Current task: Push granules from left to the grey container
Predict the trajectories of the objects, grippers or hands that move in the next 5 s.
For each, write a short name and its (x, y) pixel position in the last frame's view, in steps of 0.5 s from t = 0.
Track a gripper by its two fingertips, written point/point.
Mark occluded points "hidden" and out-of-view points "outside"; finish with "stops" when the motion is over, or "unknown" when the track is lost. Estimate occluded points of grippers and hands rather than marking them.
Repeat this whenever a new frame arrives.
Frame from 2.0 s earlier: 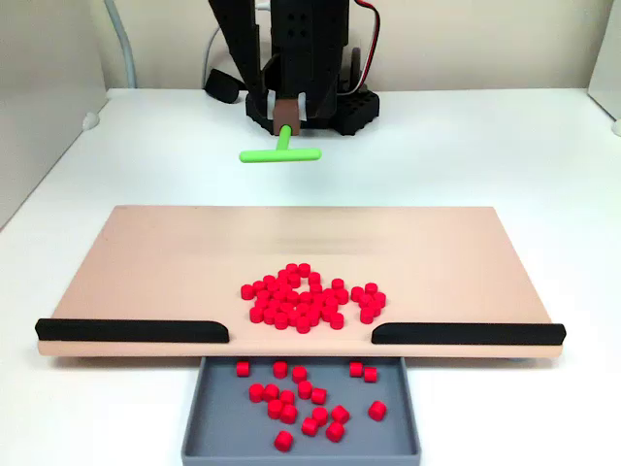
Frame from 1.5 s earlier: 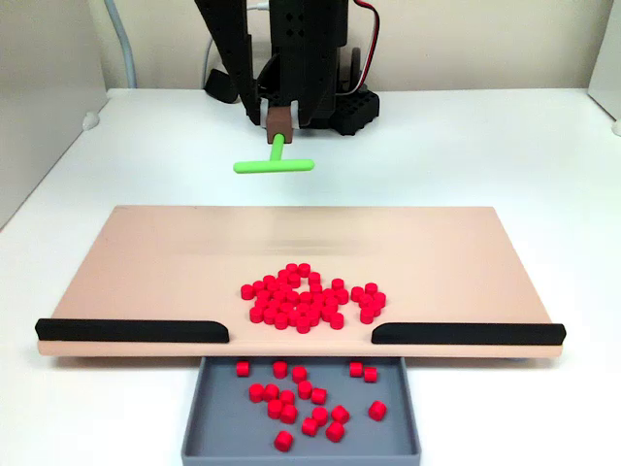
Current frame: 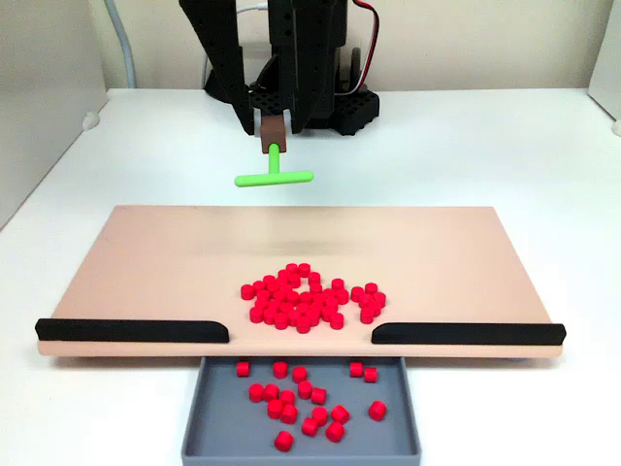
green T-shaped pusher with brown grip: (274, 155) (272, 155) (276, 156) (293, 150) (389, 146) (388, 149) (432, 181) (458, 216) (467, 241) (469, 260) (458, 274)
gripper: (261, 134)/(273, 134) (261, 134)/(273, 134) (265, 134)/(277, 134) (292, 128)/(304, 128) (395, 118)/(406, 120) (413, 123)/(422, 127) (462, 154)/(469, 160) (500, 192)/(506, 198) (511, 218)/(517, 225) (515, 240)/(520, 247) (503, 263)/(507, 270)

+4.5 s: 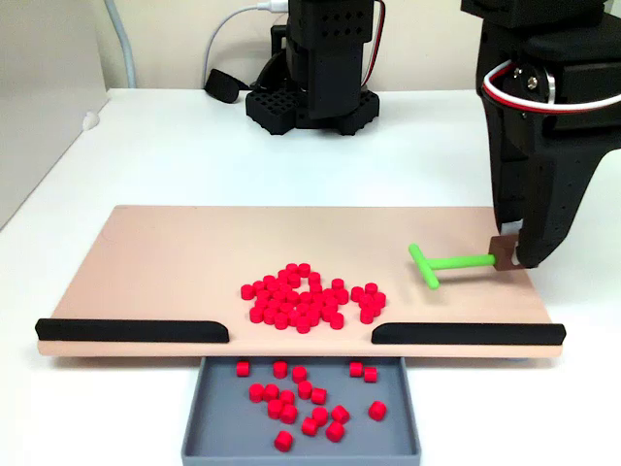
green T-shaped pusher with brown grip: (469, 260) (458, 274) (447, 288) (431, 293) (414, 296) (395, 292) (384, 297) (380, 303) (372, 308) (361, 315) (361, 284)
pile of red granules: (310, 299) (310, 299) (310, 299) (308, 299) (304, 299) (300, 300) (295, 302) (292, 304) (289, 305) (284, 303) (282, 301)
gripper: (515, 240)/(520, 247) (503, 263)/(507, 270) (494, 274)/(498, 282) (474, 279)/(478, 287) (458, 281)/(462, 289) (437, 277)/(442, 285) (423, 280)/(429, 288) (413, 282)/(420, 289) (401, 284)/(409, 291) (381, 290)/(391, 296) (384, 265)/(396, 270)

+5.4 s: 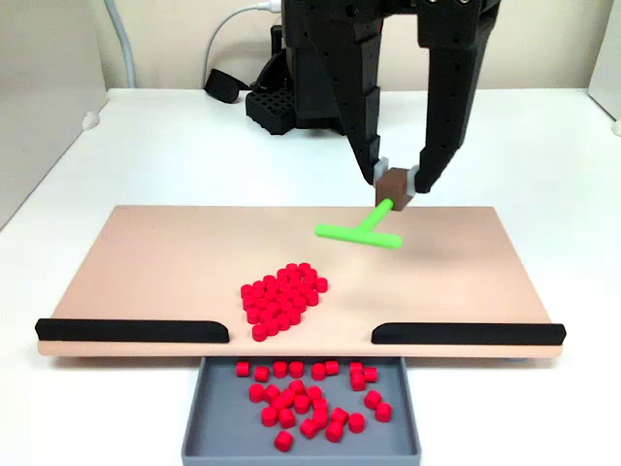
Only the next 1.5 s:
green T-shaped pusher with brown grip: (374, 215) (314, 145) (317, 140) (319, 145)
gripper: (390, 192)/(403, 194) (307, 122)/(318, 122) (301, 118)/(313, 118) (295, 125)/(306, 125)

